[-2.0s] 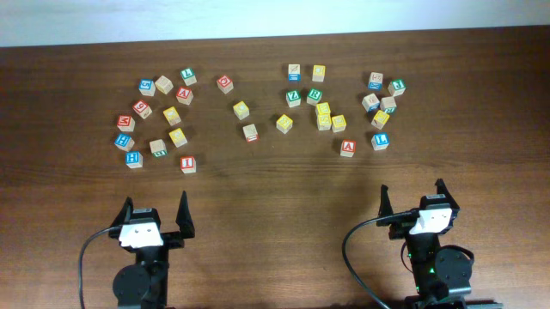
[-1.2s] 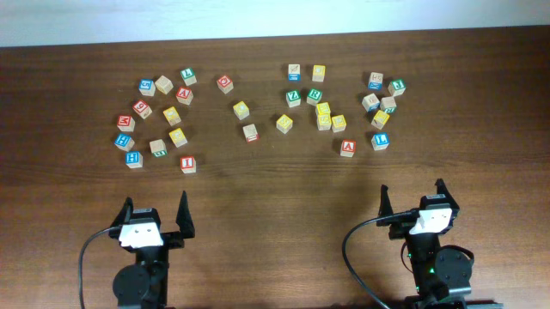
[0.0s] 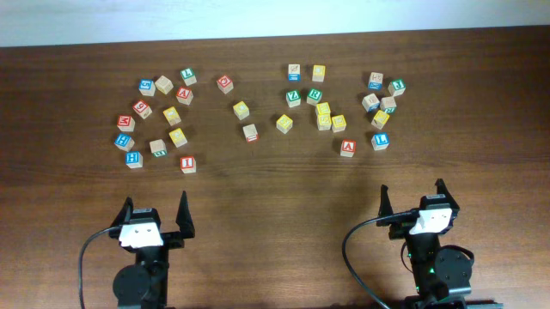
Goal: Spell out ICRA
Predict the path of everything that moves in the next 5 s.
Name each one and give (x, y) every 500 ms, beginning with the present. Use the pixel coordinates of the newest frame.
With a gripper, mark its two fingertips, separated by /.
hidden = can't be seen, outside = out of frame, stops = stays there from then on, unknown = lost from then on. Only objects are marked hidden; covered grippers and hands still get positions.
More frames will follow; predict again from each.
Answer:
red letter I block: (188, 164) (188, 164) (188, 164) (188, 164) (188, 164) hidden (197, 171) (210, 188) (248, 204) (260, 199) (262, 196)
robot's left gripper: (133, 200)/(179, 195) (141, 196)/(187, 195) (165, 167)/(215, 195) (156, 167)/(198, 159) (163, 175)/(199, 165) (180, 168)/(201, 162) (188, 167)/(198, 165) (199, 177)/(206, 175) (246, 205)/(253, 205) (254, 193)/(262, 193) (255, 194)/(264, 194)

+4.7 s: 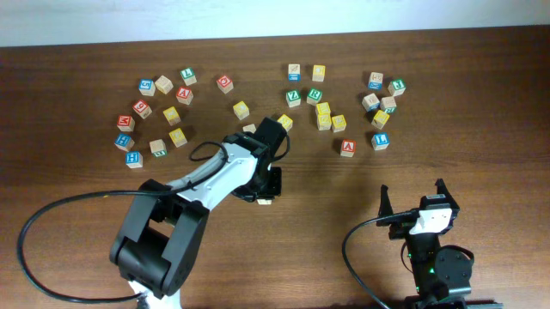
robot's left gripper: (260, 196)/(268, 196) (253, 193)/(262, 193) (252, 193)/(262, 193) (252, 193)/(260, 193) (250, 195)/(259, 195) (251, 193)/(261, 193) (242, 196)/(265, 194) (166, 124)/(205, 109) (123, 145)/(160, 121) (161, 113)/(197, 93) (185, 113)/(226, 102)

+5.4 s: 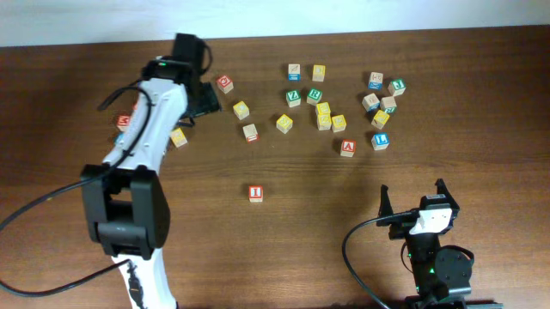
yellow letter C block: (241, 110) (241, 110) hidden hidden hidden hidden hidden hidden (272, 197) (272, 197) hidden
robot's left gripper: (166, 120)/(205, 108) (224, 107)/(259, 92) (223, 105)/(256, 88) (233, 112)/(247, 104) (234, 115)/(243, 110) (230, 111)/(238, 107) (256, 150)/(268, 146) (273, 185)/(293, 185) (269, 163)/(298, 192) (264, 160)/(281, 193) (270, 180)/(278, 207)

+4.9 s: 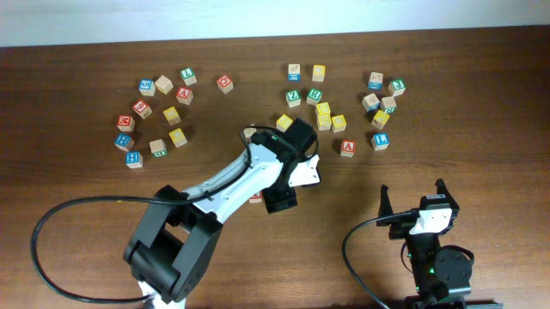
yellow letter C block: hidden hidden hidden hidden (336, 200) (321, 191) (315, 188) hidden hidden hidden (327, 180)
robot's left gripper: (270, 175)/(279, 206) (280, 194)/(285, 209) (267, 186)/(271, 198) (294, 189)/(298, 196) (334, 194)/(340, 199) (316, 183)/(329, 189) (303, 168)/(319, 180) (302, 174)/(321, 186) (309, 188)/(320, 195) (308, 181)/(317, 183) (317, 190)/(326, 191)

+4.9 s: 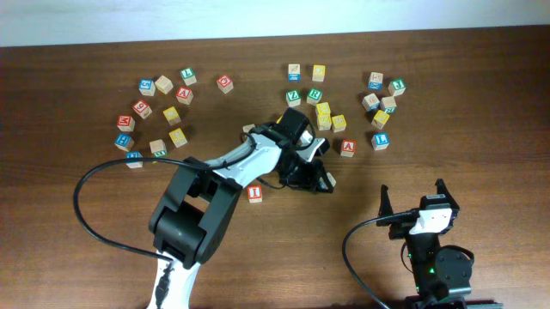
robot's left gripper: (320, 190)/(329, 191) (286, 157)/(318, 164) (306, 158)/(331, 164) (311, 170)/(327, 175) (313, 173)/(327, 178) (315, 179)/(324, 181) (316, 167)/(324, 166) (317, 175)/(334, 171) (298, 154)/(314, 162) (331, 169)/(331, 169) (333, 171)/(333, 171)

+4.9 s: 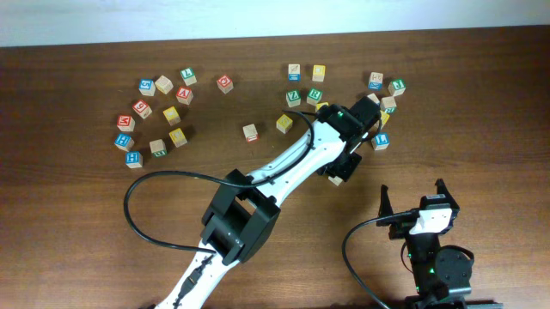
yellow letter C block: (336, 177) (334, 174) (331, 172) (329, 170) hidden (296, 179) (281, 182) (278, 186) stops
robot's left gripper: (334, 172)/(334, 172) (314, 162)/(314, 162) (312, 153)/(342, 165) (319, 162)/(339, 172) (322, 169)/(331, 172) (301, 183)/(310, 185) (274, 185)/(282, 186) (274, 193)/(284, 193) (268, 191)/(284, 191) (139, 139)/(184, 117) (110, 149)/(152, 122)
robot's right gripper: (384, 187)/(430, 182) (384, 187)/(429, 182) (384, 187)/(430, 182) (384, 187)/(430, 182) (384, 187)/(430, 182) (384, 187)/(430, 182) (384, 187)/(429, 182) (384, 187)/(430, 182) (384, 187)/(430, 182) (384, 187)/(430, 182) (382, 223)/(421, 183)

